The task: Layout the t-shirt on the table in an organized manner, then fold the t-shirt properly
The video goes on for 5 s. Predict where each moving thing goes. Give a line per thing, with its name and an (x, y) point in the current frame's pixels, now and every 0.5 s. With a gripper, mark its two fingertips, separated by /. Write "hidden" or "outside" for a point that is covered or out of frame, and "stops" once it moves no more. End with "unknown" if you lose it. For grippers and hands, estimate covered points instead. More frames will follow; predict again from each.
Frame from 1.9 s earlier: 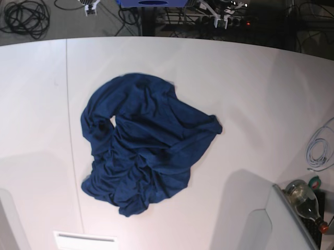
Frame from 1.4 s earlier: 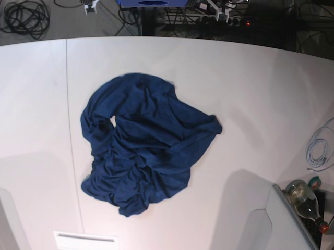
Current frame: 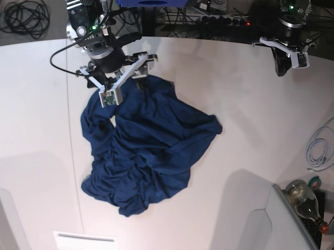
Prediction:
dark blue t-shirt: (145, 142) (145, 142) (142, 142) (135, 139) (133, 137) stops
robot's left gripper: (280, 73)/(280, 73) (297, 68)/(296, 68) (290, 72)/(289, 72) (280, 70)/(279, 70) (280, 71)/(279, 71) (287, 69)/(271, 70) (287, 69)/(271, 70) (286, 69)/(271, 70) (286, 65)/(271, 66) (286, 65)/(271, 66) (289, 67)/(273, 68)
robot's right gripper: (139, 89)/(117, 92) (125, 87)/(106, 80) (114, 85)/(113, 85) (71, 91)/(64, 88) (131, 92)/(114, 97) (139, 92)/(118, 99) (129, 84)/(129, 84) (157, 89)/(137, 98) (139, 92)/(138, 93) (123, 69)/(123, 69) (162, 110)/(137, 120)

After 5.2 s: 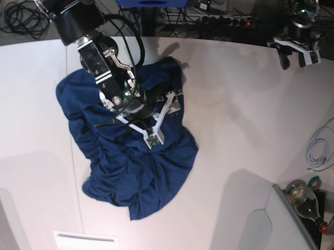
dark blue t-shirt: (133, 135) (133, 135) (134, 131) (138, 126) (140, 123) (142, 124) (146, 126) (149, 127) (143, 126) (137, 126) (134, 126)
robot's left gripper: (297, 65)/(282, 67) (309, 65)/(294, 68) (309, 66)/(295, 69) (304, 94)/(288, 96) (198, 133)/(198, 133) (211, 114)/(211, 114) (200, 91)/(200, 91) (209, 148)/(209, 148) (202, 134)/(202, 134) (198, 104)/(198, 104) (293, 105)/(293, 105)
robot's right gripper: (173, 114)/(150, 122) (161, 113)/(152, 116) (206, 98)/(206, 98) (221, 71)/(211, 83) (89, 102)/(88, 102) (72, 93)/(72, 93) (40, 132)/(40, 132) (68, 118)/(68, 118) (90, 108)/(90, 108) (53, 142)/(53, 142) (132, 122)/(116, 126)

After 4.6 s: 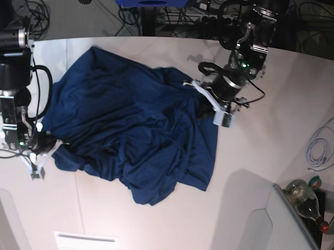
dark blue t-shirt: (136, 126) (134, 126) (134, 126) (134, 126) (129, 128) (120, 126) (120, 126) (123, 127) (131, 131) (140, 129) (140, 129)
robot's left gripper: (198, 113)/(198, 113) (302, 98)/(302, 98) (305, 89)/(305, 89) (304, 89)/(304, 89) (305, 89)/(305, 89) (280, 103)/(280, 103) (222, 169)/(207, 166) (195, 158)/(195, 158) (235, 132)/(235, 132) (280, 118)/(280, 118) (283, 81)/(259, 85)
robot's right gripper: (49, 149)/(49, 149) (144, 121)/(125, 127) (165, 110)/(149, 117) (155, 111)/(155, 111) (95, 107)/(95, 107) (69, 85)/(68, 85) (78, 91)/(68, 90) (62, 92)/(62, 92) (45, 119)/(45, 119) (48, 137)/(48, 137) (77, 99)/(57, 99)

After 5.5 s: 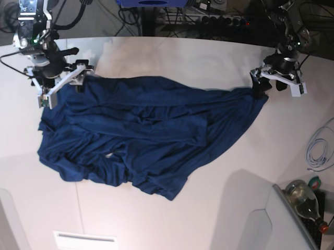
dark blue t-shirt: (140, 129) (139, 129) (141, 128) (141, 127) (141, 125) (139, 122) (140, 121) (141, 120) (141, 121) (143, 123) (143, 123)
robot's left gripper: (276, 87)/(256, 95) (260, 101)/(260, 101) (269, 92)/(268, 92) (269, 91)/(268, 92) (271, 92)/(271, 92) (273, 91)/(272, 91) (275, 89)/(274, 89) (278, 92)/(277, 92) (278, 90)/(277, 90) (278, 89)/(277, 90) (278, 87)/(277, 87)
robot's right gripper: (79, 95)/(58, 94) (54, 88)/(41, 77) (69, 107)/(53, 100) (76, 101)/(75, 100) (82, 71)/(81, 71) (80, 78)/(62, 76) (53, 84)/(39, 77) (97, 71)/(78, 72) (94, 82)/(93, 82) (93, 130)/(79, 131) (60, 92)/(42, 86)

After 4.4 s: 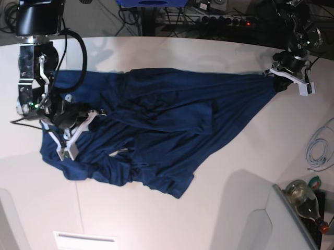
dark blue t-shirt: (143, 123) (143, 123) (143, 123) (144, 121) (141, 131) (132, 175) (120, 205) (124, 181) (134, 140) (134, 134) (133, 130)
robot's left gripper: (278, 90)/(277, 90) (278, 87)/(277, 87) (278, 85)/(277, 85) (292, 90)/(291, 91) (271, 128)/(270, 128) outside outside (264, 140)/(263, 140) (268, 98)/(267, 97) (270, 89)/(269, 89) (269, 80)/(268, 80)
robot's right gripper: (93, 130)/(88, 130) (58, 96)/(39, 90) (67, 88)/(50, 84) (44, 84)/(43, 84) (27, 112)/(26, 112) outside outside (23, 104)/(22, 104) (32, 77)/(31, 77) (30, 68)/(29, 68) (31, 65)/(27, 65)

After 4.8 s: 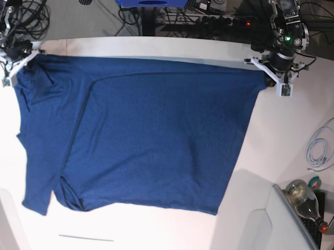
robot's left gripper: (269, 84)/(269, 84) (274, 74)/(263, 74) (301, 83)/(277, 85) (265, 100)/(265, 100) (253, 98)/(253, 98) (287, 63)/(278, 65) (276, 55)/(257, 61) (251, 62)/(243, 64) (248, 61)/(247, 61) (250, 62)/(250, 62) (260, 75)/(260, 75)
robot's right gripper: (30, 67)/(29, 67) (25, 68)/(8, 66) (21, 89)/(21, 89) (18, 80)/(17, 80) (14, 92)/(13, 92) (15, 84)/outside (16, 83)/outside (9, 80)/outside (19, 64)/(6, 56) (15, 58)/(15, 58) (9, 65)/(8, 65)

